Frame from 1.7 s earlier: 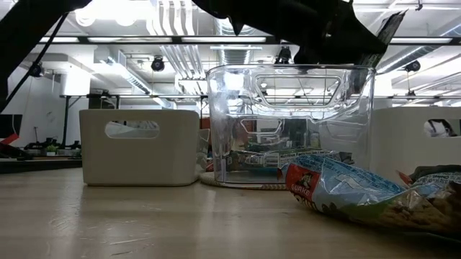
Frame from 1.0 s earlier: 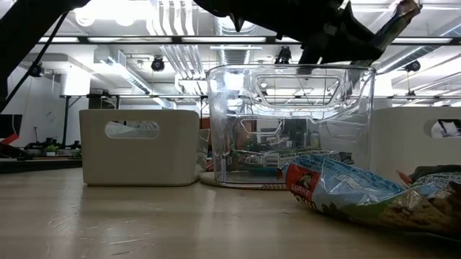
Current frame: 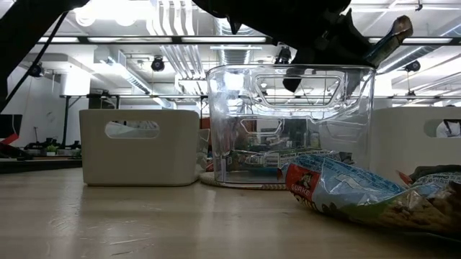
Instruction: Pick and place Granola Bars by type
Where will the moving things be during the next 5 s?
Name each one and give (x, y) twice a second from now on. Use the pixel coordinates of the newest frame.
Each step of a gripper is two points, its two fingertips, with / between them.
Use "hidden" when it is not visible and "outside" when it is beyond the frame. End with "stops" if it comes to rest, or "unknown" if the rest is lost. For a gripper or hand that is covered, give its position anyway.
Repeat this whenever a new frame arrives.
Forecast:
robot's left gripper: (376, 53)/(372, 64) (377, 53)/(372, 64) (376, 55)/(371, 65) (374, 54)/(366, 73) (373, 56)/(365, 74) (364, 66)/(364, 66) outside outside outside outside outside

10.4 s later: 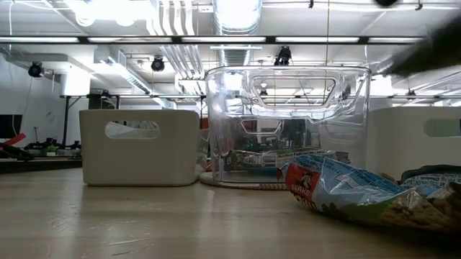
green and brown granola bar: (441, 49) (426, 4) (407, 9) (396, 6) (387, 3) (379, 18) (371, 33) (378, 60) (394, 96) hidden hidden
robot's right gripper: outside outside (407, 19)/(404, 23) (413, 0)/(407, 6) outside (386, 11)/(381, 15) (380, 34)/(375, 37) (387, 71)/(382, 73) (402, 99)/(397, 101) (398, 97)/(393, 99) (402, 96)/(389, 101)

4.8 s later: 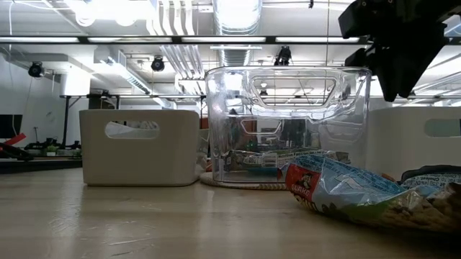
robot's left gripper: outside outside outside outside outside outside outside (167, 31)/(174, 19) (177, 62)/(188, 49) (189, 74)/(203, 62) (183, 105)/(202, 100)
robot's right gripper: (401, 97)/(391, 100) (403, 95)/(389, 100) (381, 35)/(381, 35) outside outside outside outside outside outside outside (374, 7)/(374, 7)

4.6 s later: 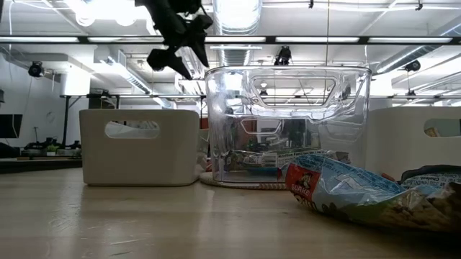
robot's left gripper: (191, 78)/(205, 67) (181, 113)/(201, 109) (177, 140)/(198, 140) (176, 152)/(198, 153) (172, 163)/(195, 163) (172, 163)/(192, 163) (170, 167)/(188, 168) (176, 167)/(185, 167) (181, 162)/(187, 162) (183, 155)/(189, 155) (196, 155)/(202, 154)
robot's right gripper: outside (374, 10)/(374, 10) (374, 17)/(374, 17) (373, 17)/(373, 17) (372, 17)/(372, 17) (372, 17)/(372, 17) (370, 15)/(370, 15) (369, 15)/(369, 15) stops

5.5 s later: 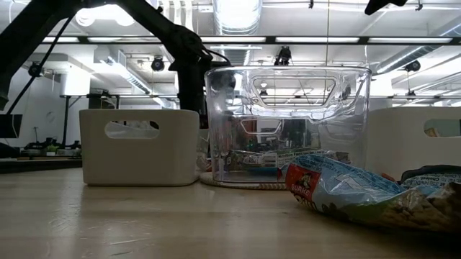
dark wrapped granola bar: hidden hidden hidden hidden hidden (236, 103) hidden hidden hidden hidden (350, 14)
robot's left gripper: (190, 156)/(202, 155) (183, 161)/(196, 161) (186, 168)/(199, 168) (190, 168)/(192, 168) (192, 157)/(194, 157) (218, 126)/(220, 125) (258, 68)/(259, 67) (314, 4)/(315, 2) outside outside (355, 12)/(356, 9)
robot's right gripper: (366, 14)/(366, 14) (365, 13)/(365, 13) (361, 11)/(361, 11) (361, 10)/(361, 10) (361, 10)/(361, 10) (361, 10)/(361, 10) (361, 10)/(361, 10) outside outside stops

